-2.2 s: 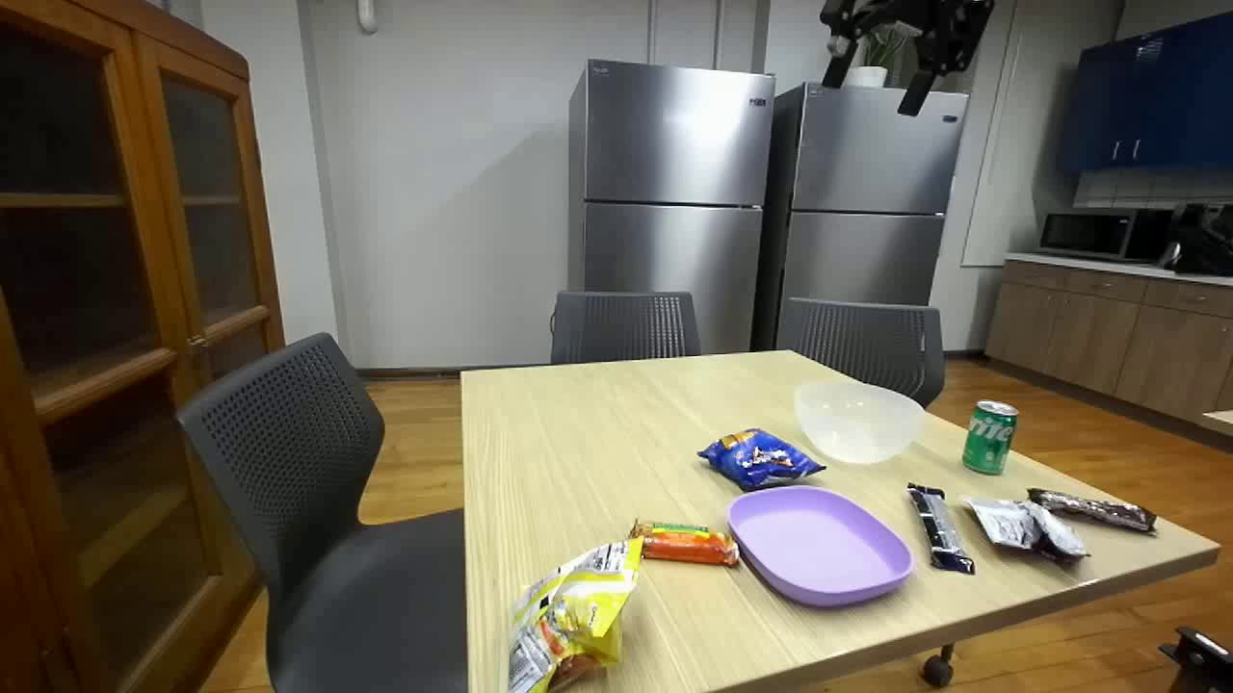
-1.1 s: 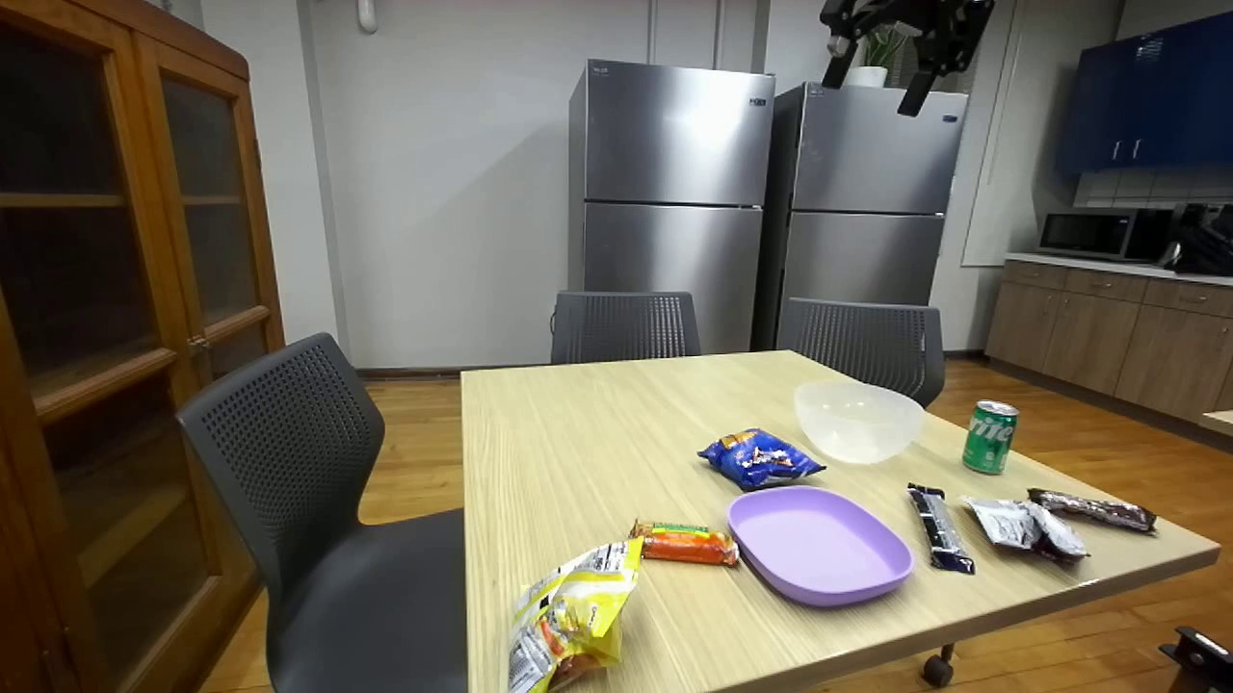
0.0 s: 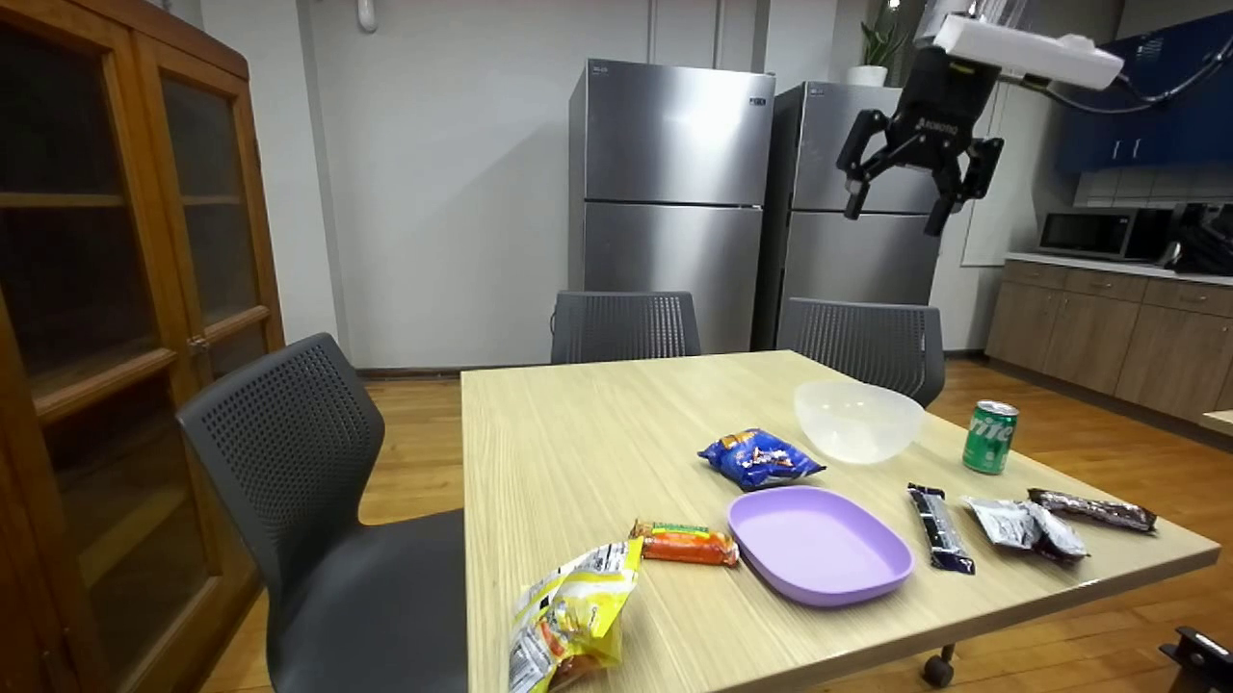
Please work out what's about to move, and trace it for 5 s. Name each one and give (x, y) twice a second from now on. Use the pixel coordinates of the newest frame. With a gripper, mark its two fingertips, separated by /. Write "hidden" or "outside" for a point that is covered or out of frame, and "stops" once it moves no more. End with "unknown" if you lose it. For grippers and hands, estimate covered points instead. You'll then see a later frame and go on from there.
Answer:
gripper: (927, 234)/(854, 221) (950, 303)/(869, 292) (986, 366)/(898, 361) (992, 379)/(904, 375) (988, 381)/(900, 376) (964, 425)/(882, 417) (957, 468)/(878, 460) (978, 503)/(898, 498) (992, 527)/(911, 524) (989, 534)/(909, 533) (962, 537)/(919, 536)

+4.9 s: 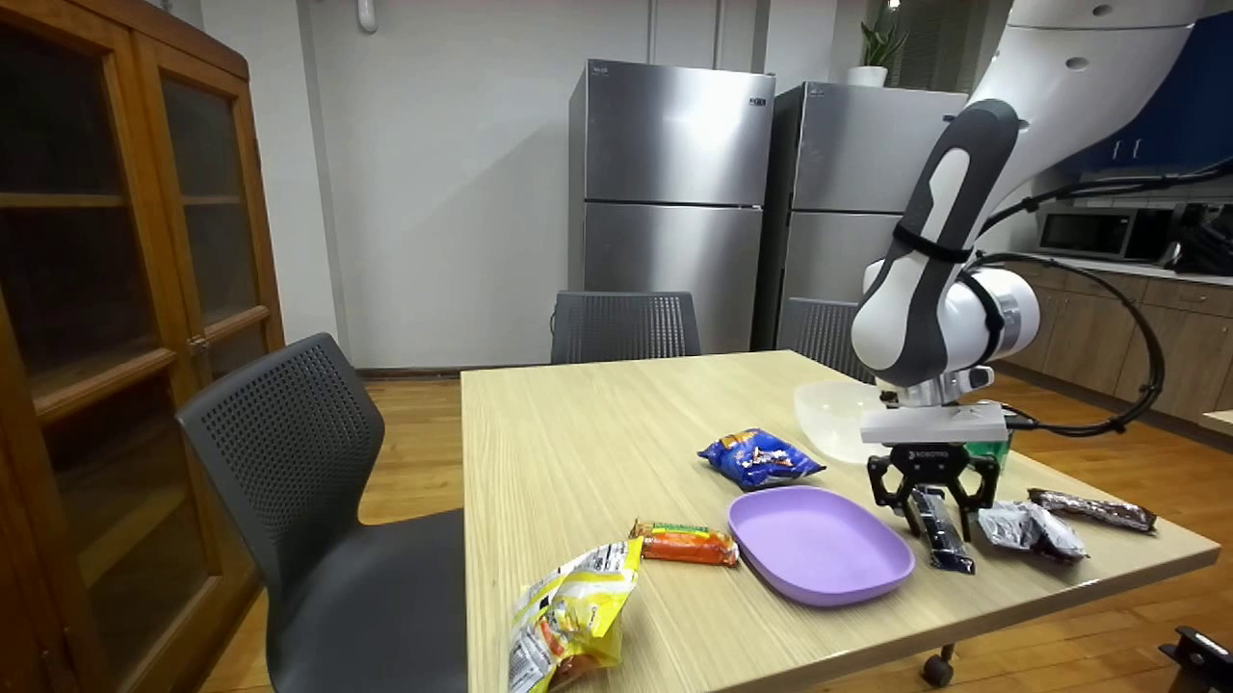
dark blue snack bar: (940, 527) (938, 524) (936, 500) (905, 485) (874, 470) (862, 475) (865, 494) (842, 529) stops
gripper: (966, 536)/(917, 535) (953, 536)/(931, 536) (950, 511)/(929, 510) (930, 475)/(909, 475) (881, 465)/(862, 466) (859, 478)/(840, 482) (870, 492)/(850, 497) (892, 485)/(833, 500) (907, 468)/(836, 483) (941, 452)/(867, 462) (997, 467)/(916, 470)

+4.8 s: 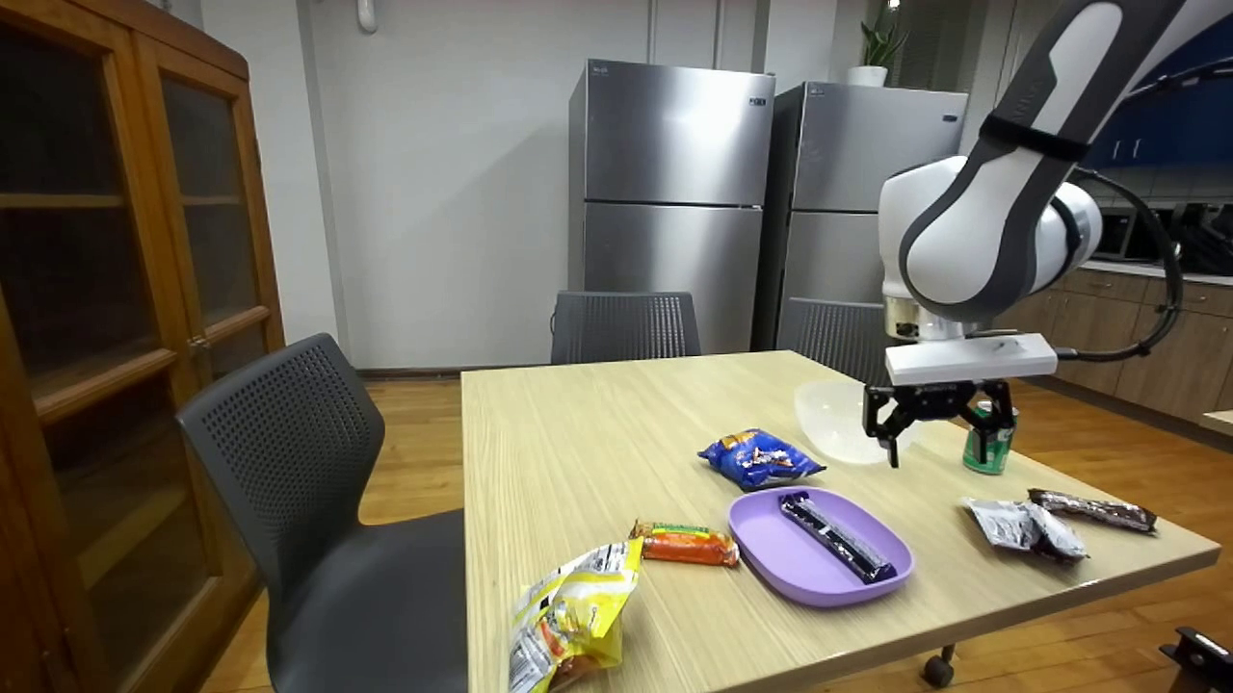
silver snack packet: (1025, 527) (1025, 527) (1025, 527) (1025, 527) (1025, 527) (1025, 527) (1025, 527) (1036, 531) (1034, 513) (1029, 490) (1023, 464)
gripper: (974, 458)/(896, 464) (1027, 476)/(942, 478) (1030, 477)/(944, 479) (1059, 493)/(968, 491) (1098, 505)/(1001, 497) (1101, 521)/(1005, 509) (1095, 529)/(1002, 517) (1069, 537)/(1023, 531) (1044, 534)/(1043, 533) (1043, 514)/(1043, 513) (1032, 466)/(1031, 466)

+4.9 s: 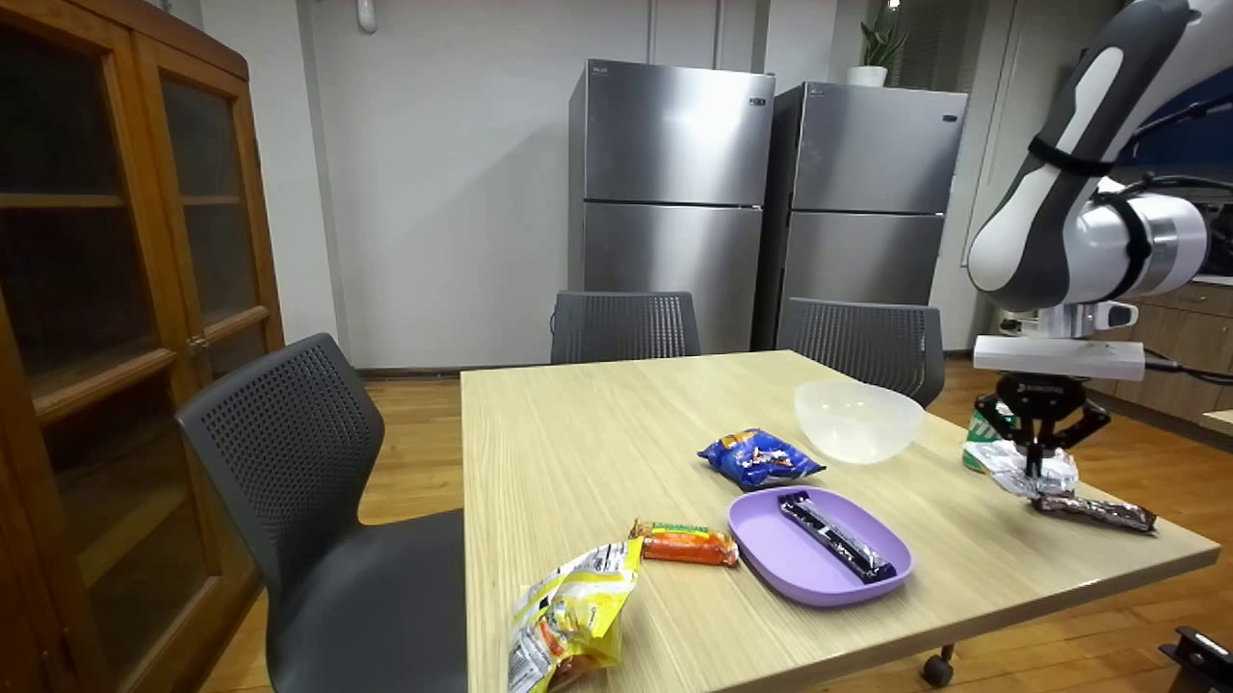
silver snack packet: (1025, 470) (1005, 425) (965, 392) (912, 375) (894, 391) (876, 408) (864, 420) (860, 427) stops
gripper: (1034, 472)/(1034, 472) (1017, 430)/(1016, 430) (975, 394)/(974, 394) (921, 378)/(920, 377) (894, 378)/(894, 378) (879, 386)/(879, 386) (890, 390)/(863, 386) (921, 387)/(862, 380) (966, 391)/(899, 384) (1038, 415)/(959, 405) (1088, 454)/(1001, 439)

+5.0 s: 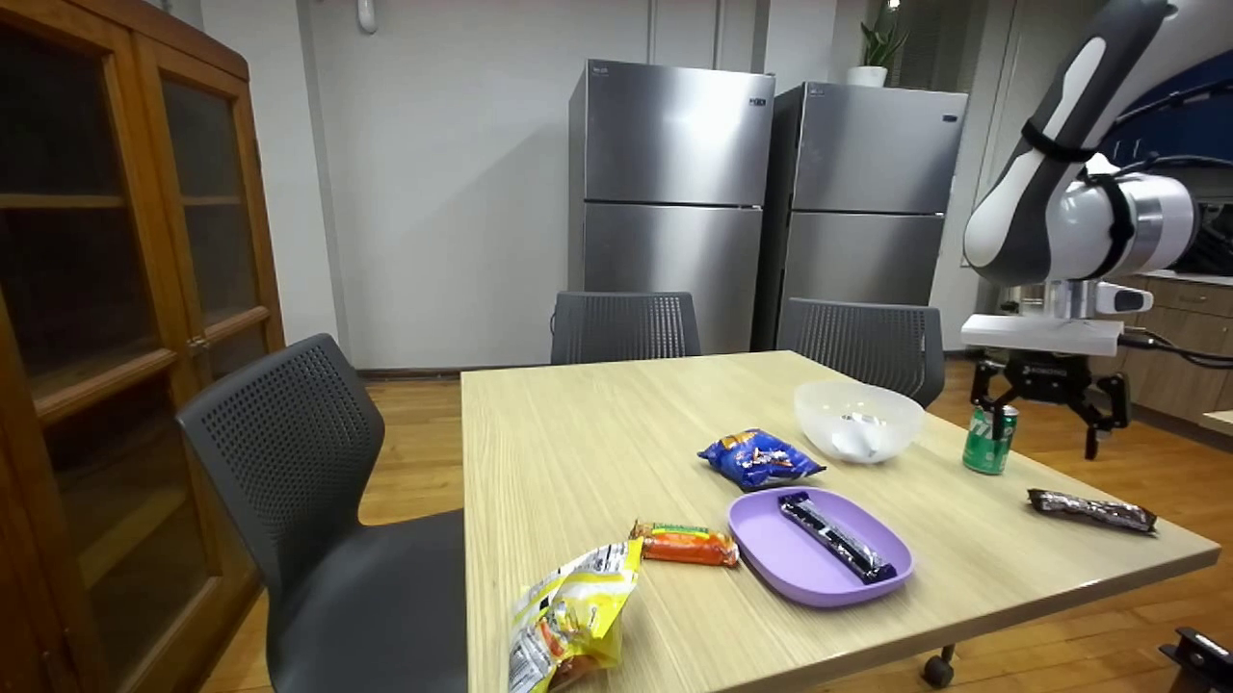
gripper: (1088, 454)/(1001, 439) (1095, 479)/(1010, 459) (1092, 478)/(1007, 459) (1097, 483)/(1013, 463) (1110, 495)/(1034, 471) (1108, 506)/(1043, 482) (1107, 514)/(1049, 489) (1110, 522)/(1054, 497) (1091, 514)/(1061, 501) (1084, 512)/(1075, 508) (1100, 500)/(1090, 497)

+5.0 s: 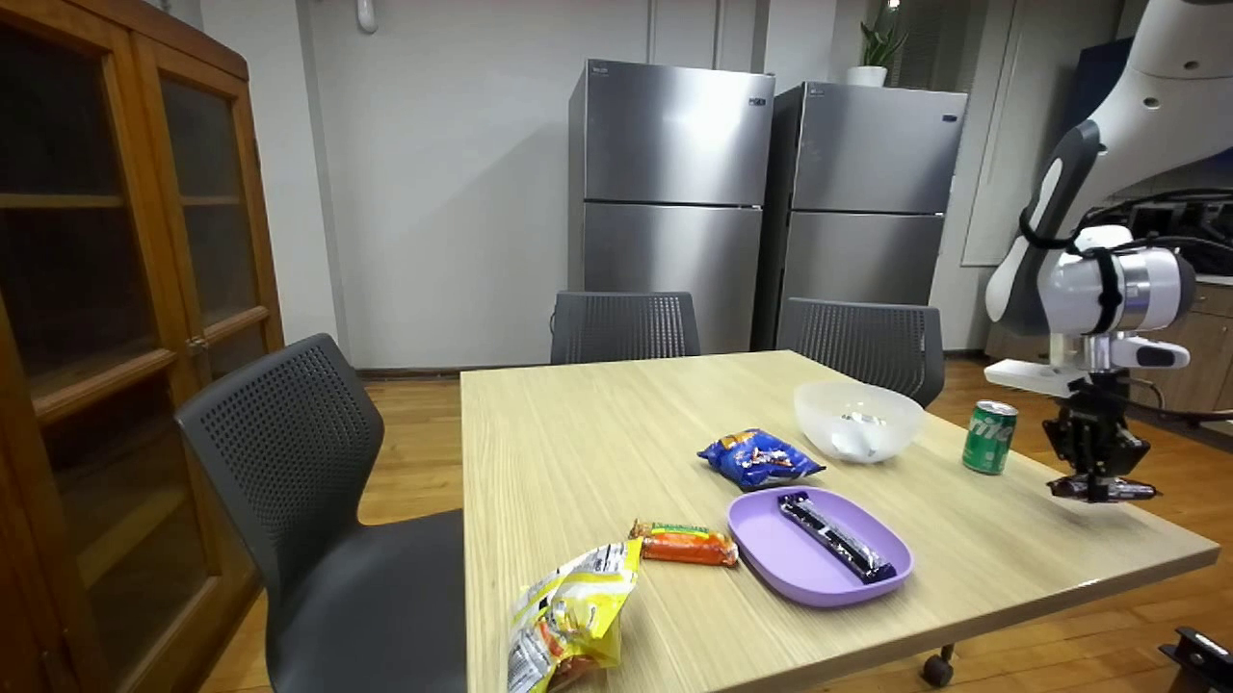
brown chocolate bar: (1102, 489) (1102, 467) (1071, 454) (1019, 449) (1000, 432) (985, 430) (952, 437) (921, 452) (898, 471) (885, 492) (873, 500)
gripper: (1100, 500)/(1090, 497) (1104, 480)/(1091, 476) (1074, 465)/(1060, 462) (1025, 456)/(1011, 453) (996, 436)/(982, 435) (988, 438)/(976, 438) (955, 446)/(945, 447) (924, 460)/(914, 462) (896, 479)/(886, 481) (888, 501)/(878, 503) (876, 509)/(865, 511)

